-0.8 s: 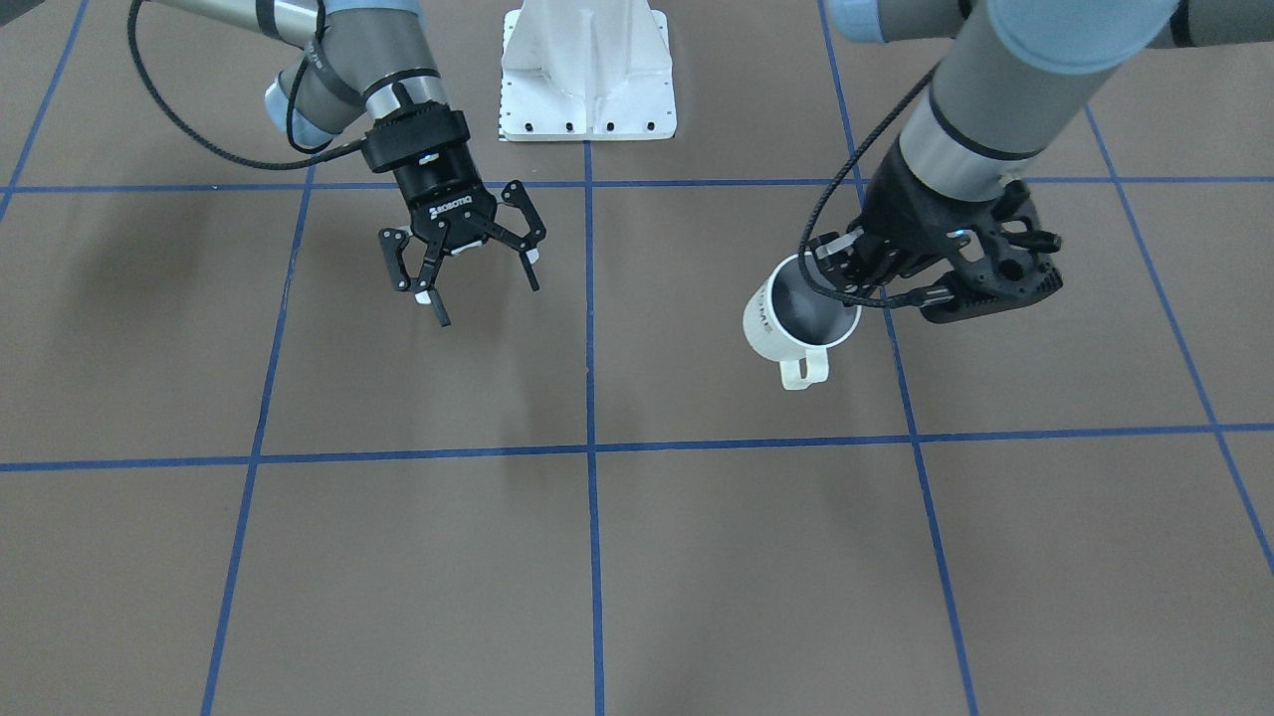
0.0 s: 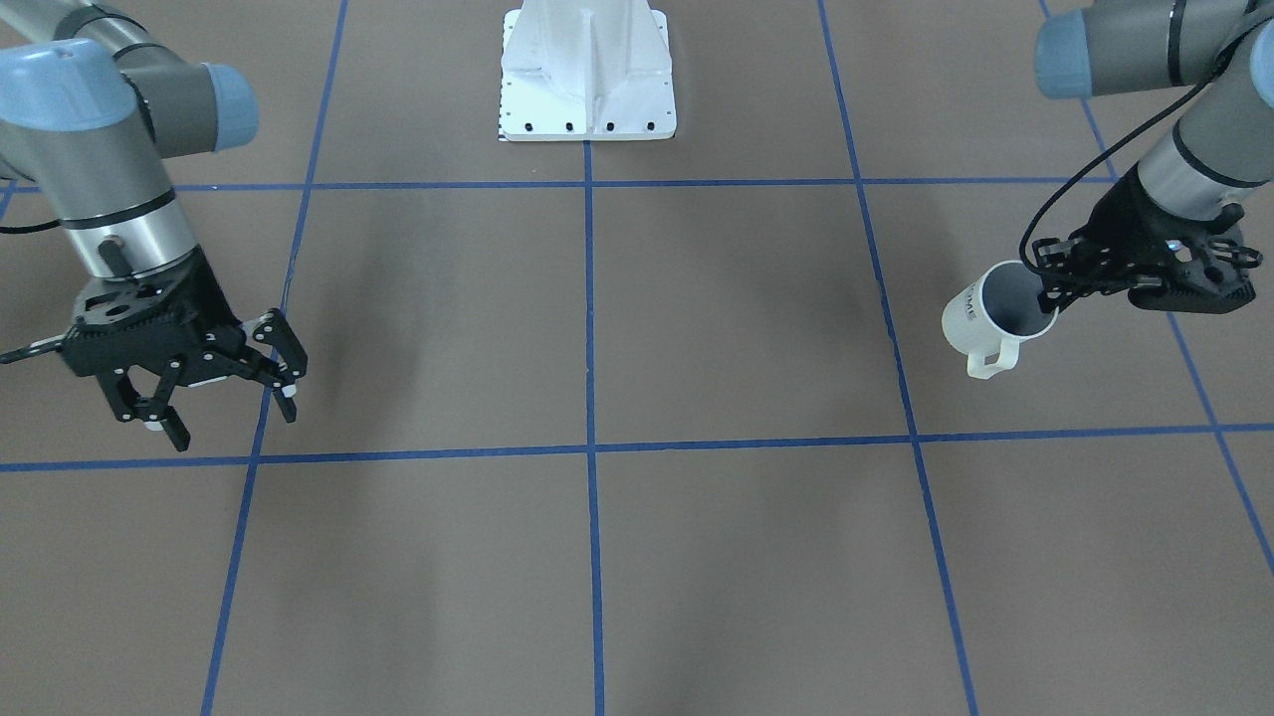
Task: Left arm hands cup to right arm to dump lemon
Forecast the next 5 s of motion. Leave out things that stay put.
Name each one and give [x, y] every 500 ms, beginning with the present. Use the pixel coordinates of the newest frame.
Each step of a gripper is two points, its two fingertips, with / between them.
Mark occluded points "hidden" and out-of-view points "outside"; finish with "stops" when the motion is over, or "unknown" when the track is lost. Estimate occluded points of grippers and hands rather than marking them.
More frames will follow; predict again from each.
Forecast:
white mug: [997, 316] [1037, 322] [1057, 326] stops
robot's left gripper: [1042, 308]/[1038, 308] [1091, 310]/[1088, 309] [1108, 322]/[1104, 321] [1113, 322]/[1110, 321] [1110, 321]/[1106, 320] [1100, 319]/[1097, 319] [1125, 316]/[1077, 310] [1182, 301]/[1114, 290] [1272, 276]/[1201, 266] outside/[1219, 259] outside/[1221, 257]
robot's right gripper: [297, 416]/[197, 442] [135, 386]/[37, 412] [75, 366]/outside [70, 361]/outside [69, 359]/outside [71, 356]/outside [59, 351]/outside outside outside outside outside

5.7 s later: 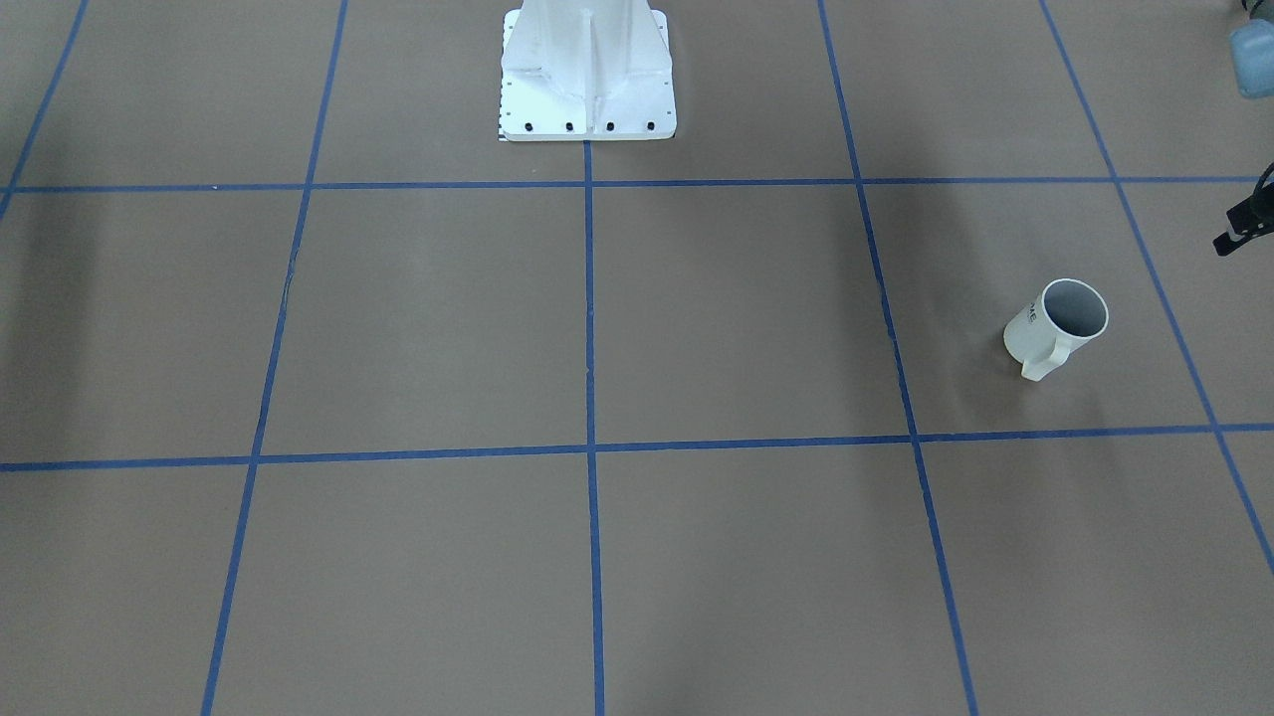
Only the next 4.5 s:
robot's left gripper: outside/[1221, 250] outside/[1248, 243] outside stops

